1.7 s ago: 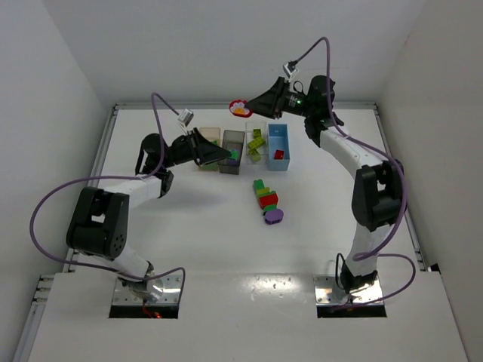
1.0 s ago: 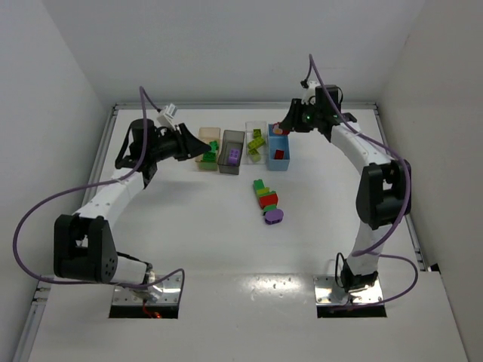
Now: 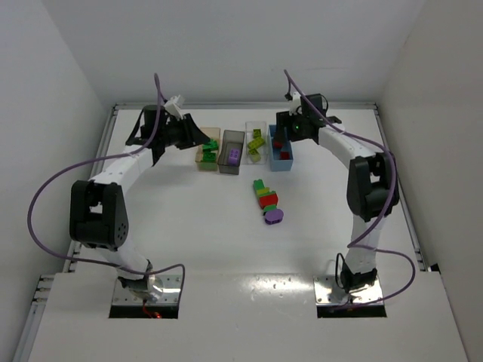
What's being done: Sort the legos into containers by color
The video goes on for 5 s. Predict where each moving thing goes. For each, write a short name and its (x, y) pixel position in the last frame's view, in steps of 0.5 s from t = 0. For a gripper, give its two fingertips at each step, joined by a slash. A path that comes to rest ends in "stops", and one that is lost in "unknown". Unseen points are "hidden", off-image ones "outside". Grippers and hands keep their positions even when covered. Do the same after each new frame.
rounded purple lego: (274, 216) (274, 216) (274, 216) (274, 216) (274, 216) (274, 216) (278, 213) (265, 206) (256, 191) (251, 183) (250, 180)
green lego brick: (258, 183) (258, 183) (258, 183) (258, 183) hidden (258, 183) hidden (247, 172) (252, 154) (253, 144) (253, 140)
green lego brick: (259, 186) (259, 186) (259, 186) (259, 186) (259, 186) (259, 186) (259, 186) (248, 176) (252, 157) (253, 147) (252, 143)
lime, green and red lego stack: (266, 196) (266, 196) (266, 196) (266, 196) (266, 196) (266, 196) (268, 195) (255, 186) (255, 168) (255, 159) (253, 156)
small green and red lego stack: (269, 207) (269, 207) (269, 207) (269, 207) (269, 207) (269, 207) (273, 205) (261, 198) (255, 182) (251, 173) (251, 170)
robot's left gripper: (203, 140)/(209, 138) (207, 131)/(214, 130) (198, 138)/(216, 136) (199, 125)/(219, 123) (177, 128)/(198, 126) (175, 129)/(197, 126) (177, 131)/(199, 129) (194, 160)/(208, 157) (221, 167)/(234, 171) (225, 173)/(237, 177) (238, 179)/(248, 184)
robot's right gripper: (275, 139)/(290, 136) (274, 126)/(289, 121) (277, 163)/(290, 154) (259, 172)/(271, 162) (256, 187)/(269, 181) (253, 188)/(266, 182) (255, 187)/(261, 184) (243, 171)/(249, 170) (249, 153)/(257, 154) (249, 140)/(256, 143) (248, 138)/(255, 141)

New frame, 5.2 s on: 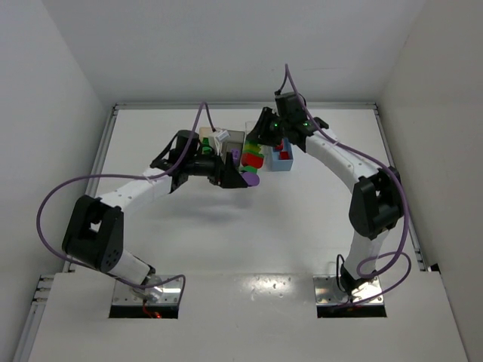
rounded purple lego: (250, 179) (248, 176) (248, 178) (247, 177) (244, 180) (235, 165) (233, 140) (232, 145) hidden hidden hidden
green lego brick: (253, 139) (251, 135) (252, 136) (252, 135) (256, 133) (272, 126) (281, 124) (283, 125) (277, 125) (270, 125) (264, 127)
green lego brick: (252, 142) (251, 139) (251, 140) (252, 139) (255, 136) (270, 130) (279, 128) (281, 129) (276, 128) (269, 128) (263, 130)
lime, green and red lego stack: (253, 155) (252, 151) (252, 153) (252, 152) (255, 149) (269, 144) (277, 143) (279, 144) (275, 143) (269, 143) (263, 145)
small green and red lego stack: (251, 169) (248, 165) (248, 167) (247, 166) (250, 163) (262, 157) (271, 156) (273, 156) (269, 156) (263, 157) (258, 159)
robot's left gripper: (238, 179)/(248, 185) (235, 180)/(246, 186) (238, 177)/(248, 182) (242, 179)/(246, 181) (240, 182)/(244, 184) (228, 168)/(235, 171) (226, 140)/(234, 142) (223, 142)/(237, 146) (247, 154)/(255, 159) (253, 159)/(260, 164) (247, 155)/(257, 159)
robot's right gripper: (248, 138)/(255, 140) (249, 132)/(256, 135) (248, 135)/(256, 138) (248, 134)/(255, 137) (253, 132)/(259, 135) (270, 124)/(276, 128) (280, 124)/(286, 128) (280, 125)/(287, 129) (277, 125)/(283, 130) (268, 124)/(274, 128) (262, 127)/(269, 131)

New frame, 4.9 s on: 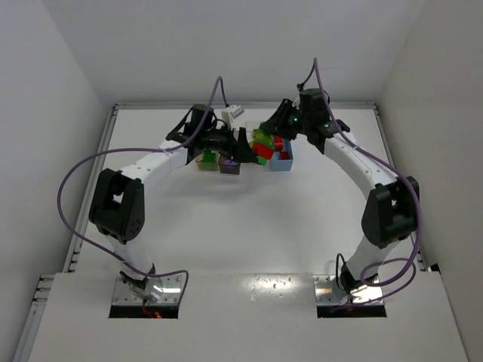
green lego brick: (265, 127) (263, 127) (262, 124) (262, 124) (267, 116) (274, 125) (267, 131) (250, 144) (243, 159) (246, 171) (251, 177)
green lego brick: (263, 130) (261, 131) (261, 128) (261, 127) (265, 119) (272, 129) (264, 131) (245, 142) (239, 154) (242, 165) (247, 170)
lime, green and red lego stack: (263, 145) (261, 145) (261, 143) (260, 143) (252, 166) (239, 159) (203, 142) (187, 140) (180, 145) hidden hidden
small green and red lego stack: (258, 159) (257, 159) (255, 157) (255, 157) (246, 179) (235, 172) (203, 155) (187, 152) (181, 157) hidden hidden
robot's left gripper: (248, 155)/(258, 159) (249, 155)/(257, 158) (252, 156)/(259, 159) (252, 160)/(256, 161) (243, 183)/(248, 184) (232, 176)/(237, 178) (194, 158)/(201, 157) (183, 155)/(190, 154) (181, 158)/(188, 157) (157, 185)/(166, 182) (157, 200)/(166, 197)
robot's right gripper: (263, 127)/(269, 130) (261, 127)/(268, 131) (260, 125)/(266, 128) (260, 124)/(267, 127) (264, 115)/(270, 119) (272, 126)/(279, 128) (268, 139)/(276, 135) (239, 155)/(240, 150) (239, 161)/(237, 157) (244, 170)/(243, 165) (251, 178)/(250, 172)

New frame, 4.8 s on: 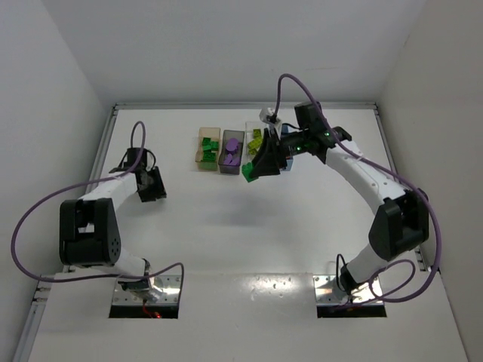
green lego brick: (251, 176) (252, 178) (248, 181) (238, 188) (227, 183) stops
green lego brick: (247, 170) (248, 172) (244, 175) (234, 181) (223, 177) (220, 174) (219, 174) (219, 176) (219, 176) (220, 174) (214, 158)
robot's left gripper: (156, 199)/(164, 196) (159, 199)/(178, 193) (166, 165)/(183, 169) (206, 174)/(209, 180) (214, 174)/(216, 183) (216, 173)/(218, 184) (218, 171)/(219, 182) (219, 174)/(220, 181) (219, 175)/(220, 181) (219, 173)/(220, 178) (216, 165)/(217, 169)
robot's right gripper: (249, 174)/(248, 169) (251, 178)/(250, 172) (248, 182)/(247, 176) (235, 189)/(233, 182) (224, 180)/(223, 175) stops

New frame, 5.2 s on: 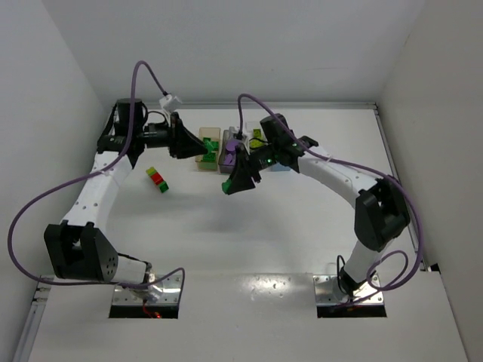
green lego brick: (228, 186) (236, 183) (230, 173) (222, 162) (213, 153) (209, 163) (207, 155) (206, 143) hidden (211, 149) (211, 149)
green lego brick: (208, 147) (207, 143) (207, 143) (207, 144) (207, 145) (205, 142) (205, 137) (205, 138) hidden hidden (205, 138)
robot's left gripper: (206, 146)/(208, 150) (203, 139)/(210, 141) (203, 139)/(211, 140) (201, 137)/(215, 137) (143, 106)/(166, 102) (145, 136)/(168, 134) (148, 147)/(170, 145) (149, 147)/(171, 146) (150, 149)/(171, 149) (153, 156)/(163, 172) (144, 159)/(145, 180)
robot's right gripper: (227, 191)/(226, 186) (235, 188)/(236, 182) (239, 180)/(241, 174) (234, 172)/(237, 166) (211, 154)/(214, 149) (210, 166)/(214, 161) (205, 158)/(209, 153) (203, 143)/(208, 138) (202, 150)/(213, 141) (202, 140)/(214, 128) (222, 133)/(236, 119)

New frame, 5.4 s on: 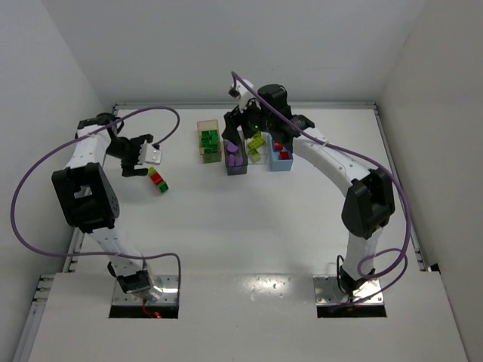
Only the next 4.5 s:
lime, green and red lego stack: (155, 176) (155, 176) (155, 176) (176, 172) (198, 168) (229, 156) (235, 156) (233, 157) (223, 159) (213, 161)
small green and red lego stack: (162, 186) (162, 186) (162, 186) (185, 177) (209, 168) (239, 149) (245, 148) (248, 147) (249, 145) (251, 143)
robot's left gripper: (149, 154)/(145, 175) (155, 163)/(150, 181) (158, 170)/(151, 187) (158, 179)/(154, 187) (191, 166)/(189, 175) (229, 153)/(229, 159) (236, 154)/(236, 160) (239, 156)/(239, 162) (240, 157)/(240, 163) (220, 153)/(220, 159)
robot's right gripper: (223, 134)/(237, 121) (224, 134)/(239, 120) (226, 135)/(240, 122) (226, 136)/(240, 123) (232, 153)/(245, 140) (250, 158)/(256, 145) (252, 161)/(254, 150) (248, 158)/(249, 148) (246, 152)/(247, 147) (251, 147)/(252, 143)

